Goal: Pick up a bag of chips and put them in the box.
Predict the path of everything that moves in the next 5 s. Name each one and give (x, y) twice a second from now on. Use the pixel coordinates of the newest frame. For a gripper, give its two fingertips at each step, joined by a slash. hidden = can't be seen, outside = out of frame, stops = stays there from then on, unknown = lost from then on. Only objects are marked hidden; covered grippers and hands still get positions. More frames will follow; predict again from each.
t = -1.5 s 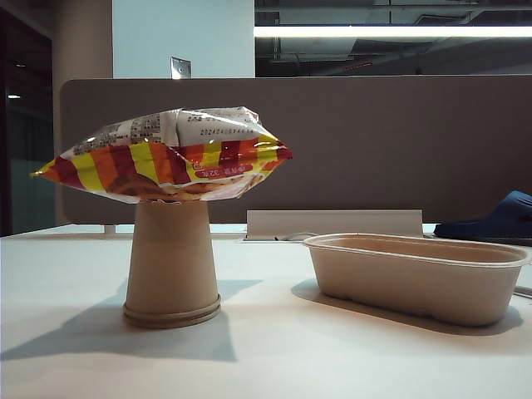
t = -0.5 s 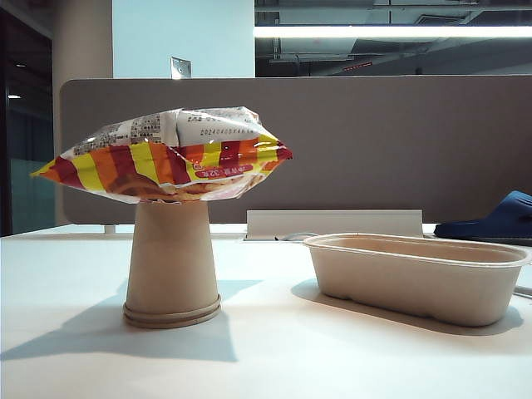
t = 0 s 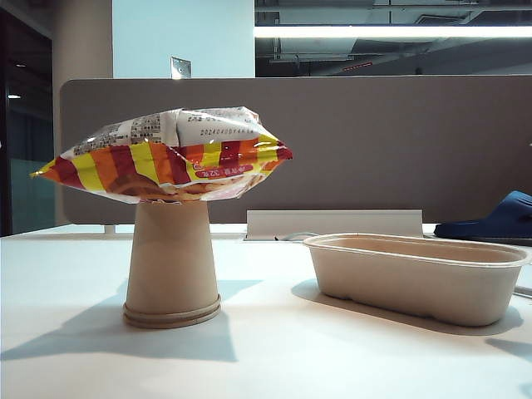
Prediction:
left gripper: outside outside outside outside outside outside outside (148, 30)/(109, 83) (100, 36)/(66, 111) (108, 50)/(92, 139) (138, 77)/(124, 163)

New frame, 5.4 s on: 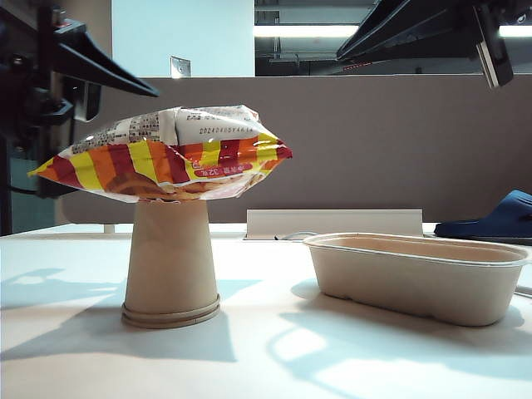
striped bag of chips: (169, 155) (176, 156) (176, 158) (218, 155) (251, 167) (260, 197) (250, 211) (240, 152) (295, 103) (367, 94) (424, 97)
stacked brown paper cups: (171, 262) (171, 262) (171, 262) (171, 262) (167, 261) (159, 260) (153, 259) stops
left gripper: (157, 94)/(144, 181) (183, 114)/(162, 195) (189, 118)/(170, 198) (181, 156)/(174, 187) (179, 172)/(178, 179) (187, 157)/(186, 162) (193, 137)/(191, 142) (199, 75)/(197, 80) (238, 12)/(236, 17) (296, 5)/(295, 7) (349, 6)/(347, 7)
right gripper: (337, 54)/(340, 62) (337, 57)/(341, 66) (335, 70)/(338, 77) (331, 80)/(335, 88) (331, 86)/(335, 94) (332, 87)/(336, 96) (332, 88)/(337, 97) (340, 95)/(345, 104) (394, 52)/(398, 61) outside outside

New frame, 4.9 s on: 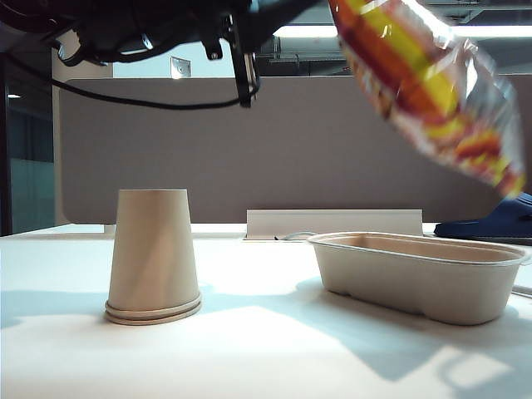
striped bag of chips: (430, 86) (413, 138) (441, 149) (441, 129) (443, 118) (454, 133) (467, 168) (463, 183) (451, 194) (443, 202) (434, 207)
beige oblong paper box: (420, 275) (420, 275) (420, 275) (421, 275) (421, 275) (421, 275) (421, 275) (417, 274) (407, 273) stops
left gripper: (347, 0)/(346, 0) (361, 34)/(359, 39) (379, 50)/(378, 56) (379, 33)/(377, 39) (381, 23)/(379, 28) (392, 35)/(391, 41) (391, 88)/(389, 94) (375, 121)/(373, 126) (350, 143)/(348, 148) (341, 164)/(339, 169) (333, 172)/(329, 177)

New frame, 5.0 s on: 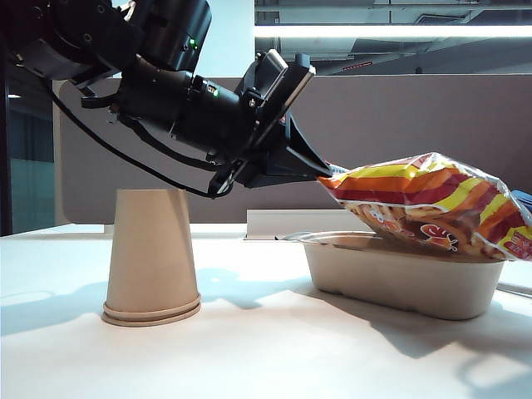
striped bag of chips: (434, 208) (427, 212) (420, 216) stops
left gripper: (332, 173)/(328, 177) (325, 185)/(313, 192) (318, 198)/(298, 207) (318, 197)/(292, 211) (316, 168)/(289, 187) (296, 90)/(269, 104) (268, 0)/(237, 3) outside outside outside outside

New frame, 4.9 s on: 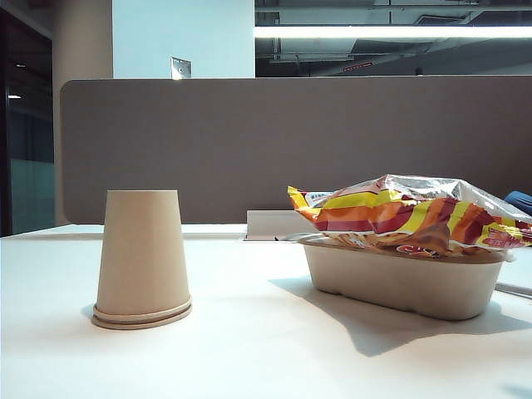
left gripper: outside outside (4, 79)/(6, 98) (20, 117)/(22, 134) (23, 147)/(23, 163) (20, 170)/(19, 185) (19, 175)/(18, 190) (19, 175)/(18, 190) (11, 176)/(10, 190) outside outside
right gripper: outside outside outside (524, 89)/(525, 99) (525, 126)/(527, 135) (527, 174)/(528, 183) (526, 184)/(528, 193) (526, 184)/(528, 193) outside outside outside

